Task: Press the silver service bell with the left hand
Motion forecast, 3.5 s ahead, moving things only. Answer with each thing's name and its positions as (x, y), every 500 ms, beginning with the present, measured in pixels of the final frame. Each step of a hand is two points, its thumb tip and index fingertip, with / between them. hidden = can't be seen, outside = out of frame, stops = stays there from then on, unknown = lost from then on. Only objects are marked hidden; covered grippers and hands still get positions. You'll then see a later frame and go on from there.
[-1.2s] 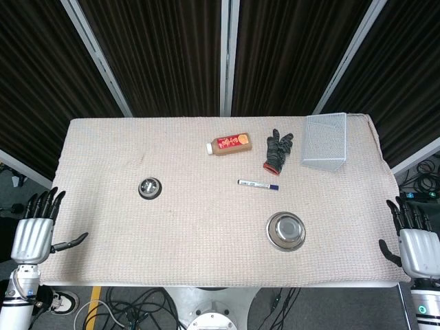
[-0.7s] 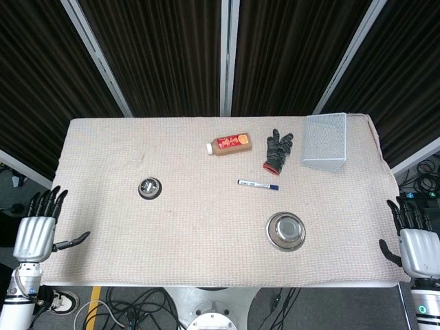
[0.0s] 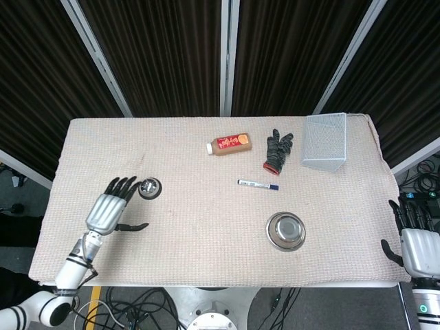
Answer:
left robot hand: (148, 224)/(140, 182) (163, 214)/(156, 176) (168, 206)/(160, 172) (168, 207)/(159, 175) (168, 211)/(159, 179) (169, 212)/(160, 180) (167, 204)/(158, 170) (129, 211)/(110, 173)

